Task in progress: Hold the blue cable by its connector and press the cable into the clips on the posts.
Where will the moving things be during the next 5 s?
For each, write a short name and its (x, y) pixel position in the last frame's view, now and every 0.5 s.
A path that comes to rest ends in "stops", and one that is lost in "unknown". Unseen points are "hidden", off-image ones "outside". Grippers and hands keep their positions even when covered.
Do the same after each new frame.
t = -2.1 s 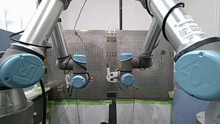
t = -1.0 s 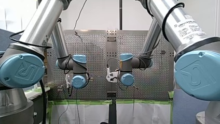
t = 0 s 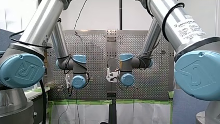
blue cable: (82, 87) (82, 87) (82, 87) (82, 87) (82, 87) (82, 87) (82, 87) (83, 88) (83, 90) (83, 91) (84, 89)
robot's left gripper: (87, 76) (87, 76) (87, 76) (87, 76) (87, 76) (87, 76) (87, 76) (87, 75) (87, 76) (89, 82) (88, 80)
robot's right gripper: (117, 74) (117, 74) (117, 74) (117, 74) (117, 74) (117, 74) (117, 74) (117, 73) (117, 73) (116, 79) (115, 84)

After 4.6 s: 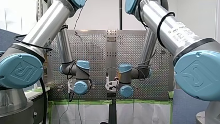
blue cable: (84, 92) (84, 89) (84, 86) (83, 81) (81, 76) (79, 72) (79, 70) (77, 69) (75, 69) (74, 70) (73, 71)
robot's left gripper: (89, 82) (87, 79) (88, 71) (86, 59) (84, 53) (82, 45) (80, 39) (78, 36) (77, 34) (74, 32) (70, 33)
robot's right gripper: (116, 81) (114, 82) (109, 73) (113, 62) (118, 49) (115, 42) (111, 38) (108, 38) (103, 35) (102, 28) (100, 30)

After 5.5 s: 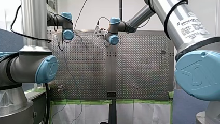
blue cable: (72, 73) (73, 74) (72, 74) (73, 73) (74, 73) (74, 73) (76, 73) (77, 73) stops
robot's left gripper: (68, 33) (68, 35) (68, 35) (68, 34) (68, 37) (69, 36) (69, 39) (70, 38) (70, 41) (69, 37) (70, 33)
robot's right gripper: (100, 32) (101, 34) (103, 36) (105, 35) stops

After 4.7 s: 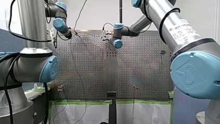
robot's left gripper: (70, 35) (71, 34) (73, 33) (74, 33) (73, 32) (74, 31) (82, 31) (84, 32) (81, 32) stops

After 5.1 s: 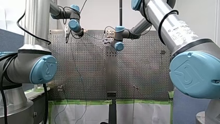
blue cable: (78, 71) (79, 71) (79, 72) (78, 72) (75, 71) (71, 70) (70, 69) (71, 68) (72, 67) (74, 67) (76, 66)
robot's left gripper: (82, 33) (82, 33) (83, 33) (86, 42) (91, 52) (96, 63) (98, 73) (100, 78) (107, 81) (113, 86) (117, 94)
robot's right gripper: (108, 39) (108, 40) (108, 41) (109, 48) (111, 53) (114, 66) (118, 80) (124, 92) (131, 94) (138, 93) (142, 93)

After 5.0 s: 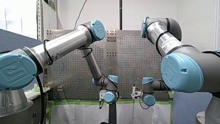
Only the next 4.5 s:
blue cable: (76, 66) (79, 67) (82, 67) (84, 67) (85, 67) (86, 68) (88, 68) stops
robot's left gripper: (117, 94) (118, 101) (121, 97) (123, 93) (125, 94) (125, 92) (125, 91) (125, 90) stops
robot's right gripper: (142, 93) (147, 93) (152, 92) (153, 91) (152, 91) (154, 90) (157, 89) (158, 87) stops

